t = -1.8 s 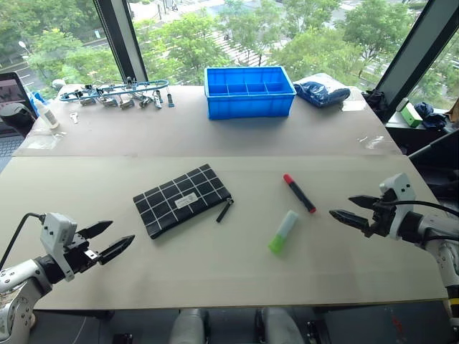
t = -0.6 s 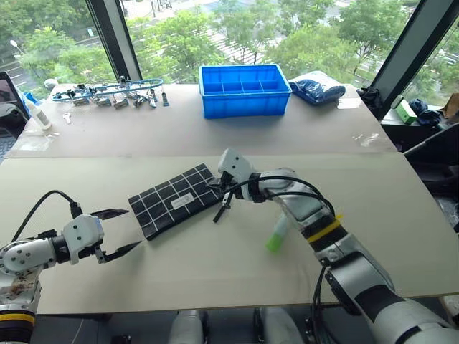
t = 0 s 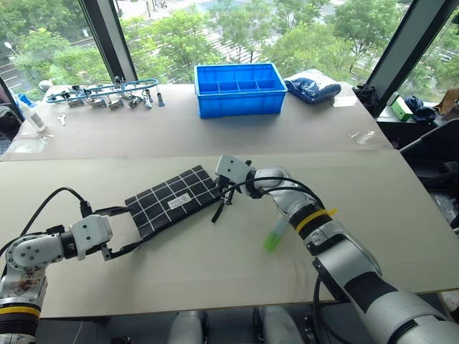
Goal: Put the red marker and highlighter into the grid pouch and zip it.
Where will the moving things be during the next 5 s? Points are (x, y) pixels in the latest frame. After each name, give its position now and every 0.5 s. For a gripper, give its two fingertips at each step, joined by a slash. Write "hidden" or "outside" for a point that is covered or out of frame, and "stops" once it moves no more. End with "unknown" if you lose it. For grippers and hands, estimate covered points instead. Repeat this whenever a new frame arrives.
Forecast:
black grid pouch: (176, 201) (174, 200) (173, 199) (176, 199) (179, 199) (183, 198) (185, 198) (187, 195) (189, 191) (198, 184) (209, 179)
left gripper: (134, 208)/(145, 240) (138, 204)/(153, 232) (139, 204)/(153, 232) (153, 203)/(165, 233) (167, 202)/(176, 233) (161, 203)/(170, 235) (172, 203)/(180, 232) (177, 208)/(183, 227) (180, 214)/(183, 221) (187, 204)/(189, 207) (195, 191)/(196, 193)
right gripper: (214, 189)/(223, 183) (209, 197)/(219, 189) (209, 198)/(217, 191) (212, 197)/(220, 190) (214, 196)/(222, 189) (216, 195)/(225, 188) (218, 194)/(226, 187) (222, 183)/(232, 176) (226, 170)/(239, 161) (244, 172)/(261, 163) (249, 188)/(266, 180)

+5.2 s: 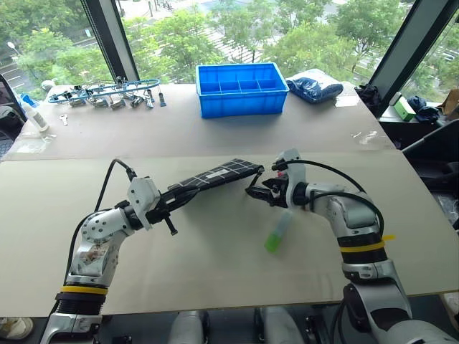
right gripper: (245, 189)/(262, 182) (241, 186)/(257, 179) (246, 178)/(250, 176) (224, 188)/(227, 187) (199, 201)/(202, 199) (235, 191)/(242, 186) (281, 179)/(293, 170) (289, 186)/(301, 178) (294, 201)/(306, 192) (295, 196)/(307, 188) (300, 194)/(306, 190)

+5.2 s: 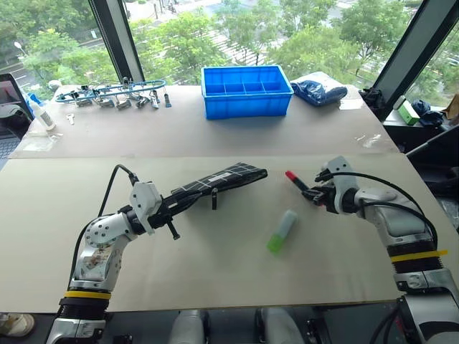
red and black marker: (303, 188) (290, 174) (268, 176) hidden hidden hidden hidden hidden hidden hidden hidden
green highlighter: (281, 231) (281, 231) (281, 231) (281, 231) (281, 231) (281, 231) (281, 231) (281, 231) (281, 231) (282, 223) (282, 210)
right gripper: (302, 193)/(306, 191) (289, 179)/(292, 174) (269, 179)/(270, 172) (248, 179)/(249, 171) (262, 176)/(266, 163) (275, 173)/(283, 156) (290, 210)/(290, 193) (289, 227)/(283, 211) (288, 229)/(277, 217) (289, 224)/(279, 212) (289, 214)/(285, 201)

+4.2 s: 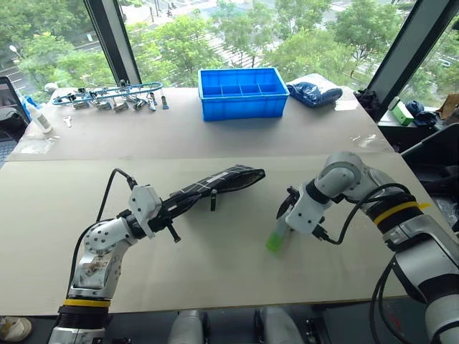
black grid pouch: (217, 183) (219, 182) (221, 181) (221, 179) (221, 177) (220, 176) (220, 174) (221, 175) (223, 176) (225, 176) (227, 176)
green highlighter: (281, 231) (282, 218) (283, 204) (279, 184) (267, 178) (255, 172) hidden hidden hidden hidden hidden
left gripper: (200, 192)/(202, 195) (201, 190)/(203, 192) (203, 187)/(204, 190) (204, 185)/(205, 188) (205, 183)/(207, 186) (207, 182)/(208, 185) (208, 182)/(209, 184) (208, 182)/(210, 185) stops
right gripper: (289, 229)/(276, 219) (289, 220)/(282, 208) (290, 211)/(287, 197) (283, 191)/(286, 178) (269, 184)/(270, 171) (254, 177)/(254, 164) (246, 171)/(248, 155) (254, 167)/(259, 144) (250, 206)/(258, 188) (218, 210)/(225, 197) (204, 204)/(214, 192)

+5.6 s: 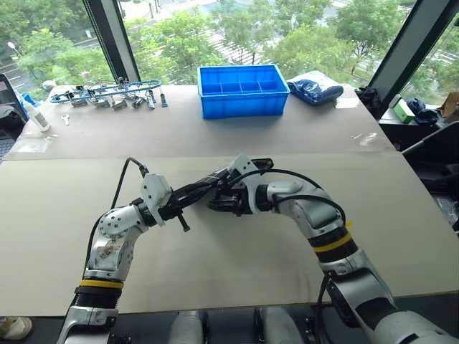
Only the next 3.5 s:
black grid pouch: (226, 176) (227, 176) (236, 181) (236, 181) (237, 181) (240, 194) (244, 204) (244, 213)
left gripper: (210, 183)/(212, 186) (211, 183)/(212, 186) (211, 183)/(212, 186) (211, 183)/(213, 186) (211, 183)/(213, 186) (215, 201)/(217, 205) (216, 211)/(218, 218) (217, 214)/(219, 229)
right gripper: (207, 205)/(216, 193) (216, 193)/(218, 191) (275, 183)/(278, 181) (283, 185)/(290, 179) (292, 187)/(302, 177) (306, 194)/(315, 180) (306, 206)/(314, 191) (306, 213)/(313, 197)

